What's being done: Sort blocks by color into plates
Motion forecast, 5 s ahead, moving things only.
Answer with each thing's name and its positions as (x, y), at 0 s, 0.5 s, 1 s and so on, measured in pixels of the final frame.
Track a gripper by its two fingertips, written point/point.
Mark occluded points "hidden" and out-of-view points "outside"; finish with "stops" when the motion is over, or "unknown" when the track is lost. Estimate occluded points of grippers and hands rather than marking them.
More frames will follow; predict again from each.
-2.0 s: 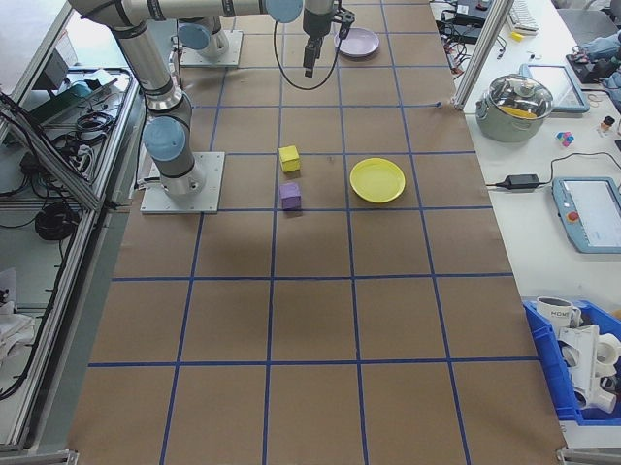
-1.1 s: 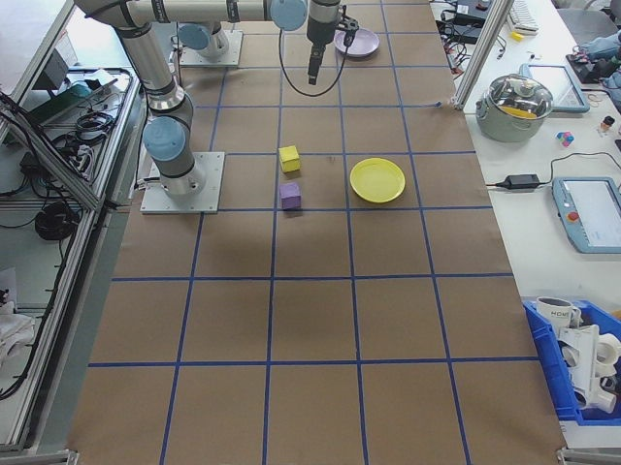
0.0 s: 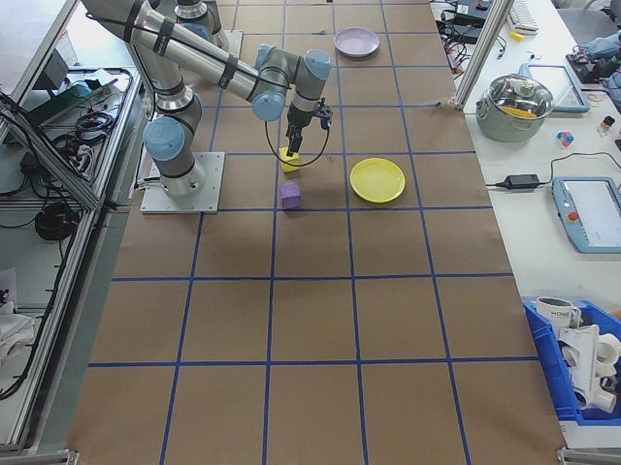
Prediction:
yellow block: (289, 159) (288, 159) (288, 160) (288, 160) (288, 160) (289, 160) (322, 164) (359, 170) (373, 173) (374, 176) (374, 178)
robot's right gripper: (289, 137)/(289, 155) (293, 149)/(296, 168) (297, 145)/(302, 164) (301, 142)/(305, 161) (288, 156)/(289, 161) (290, 160)/(291, 162) (325, 150)/(326, 153) (367, 167)/(367, 171) (377, 165)/(379, 186) (362, 150)/(366, 171) (314, 157)/(320, 178)

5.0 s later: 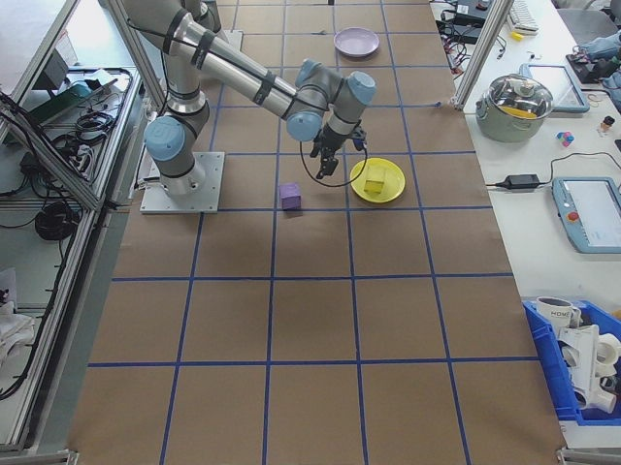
purple block: (290, 196) (290, 196) (290, 195) (294, 174) (298, 153) (301, 132) (306, 109) (310, 86) (312, 80) (313, 83) (313, 85)
robot's left gripper: outside/(331, 7) outside/(331, 7) outside/(331, 7) outside/(331, 7) outside/(331, 7) outside/(331, 7) outside/(331, 8) outside/(331, 8) outside/(331, 9) outside/(332, 13) (329, 19)/(326, 33)
robot's right gripper: (312, 158)/(318, 178) (296, 174)/(304, 192) (287, 187)/(291, 198) (282, 193)/(285, 199) (290, 175)/(291, 182) (299, 129)/(299, 135) (306, 92)/(305, 97) (311, 72)/(308, 87) (315, 68)/(310, 85) (324, 69)/(320, 87) (322, 77)/(319, 95)

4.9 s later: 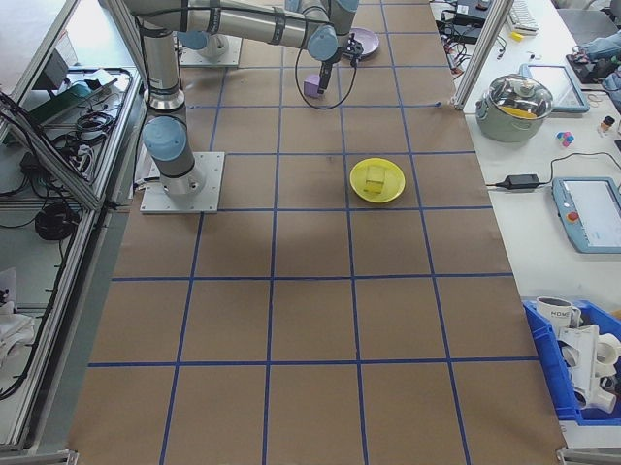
purple block: (313, 85) (313, 85) (313, 85) (313, 85) (314, 84) (319, 75) (324, 65) (331, 53) (344, 34) (352, 26) (355, 34)
robot's left gripper: (331, 13)/(328, 27) (321, 37)/(314, 51) (319, 56)/(313, 69) (317, 71)/(311, 82) (314, 76)/(308, 87) (312, 87)/(312, 87) (312, 84)/(312, 84) (331, 52)/(331, 52) (348, 25)/(348, 25) (354, 30)/(354, 31) (357, 26)/(355, 38)
robot's right gripper: (323, 76)/(320, 95) (322, 67)/(318, 86) (329, 58)/(326, 78) (322, 61)/(320, 80) (314, 63)/(313, 82) stops

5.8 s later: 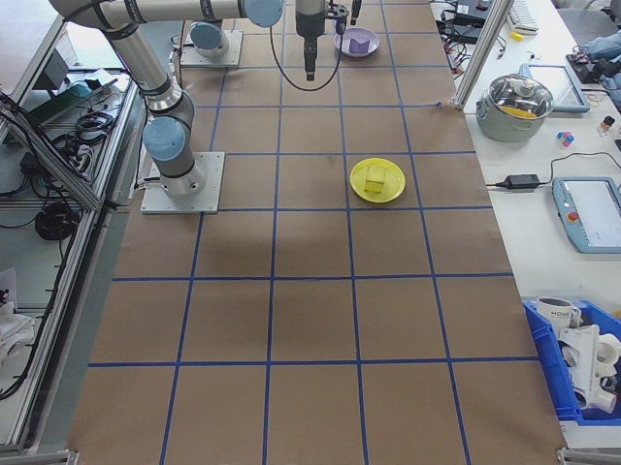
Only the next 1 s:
robot's left gripper: (352, 10)/(352, 22) outside/(342, 6) outside

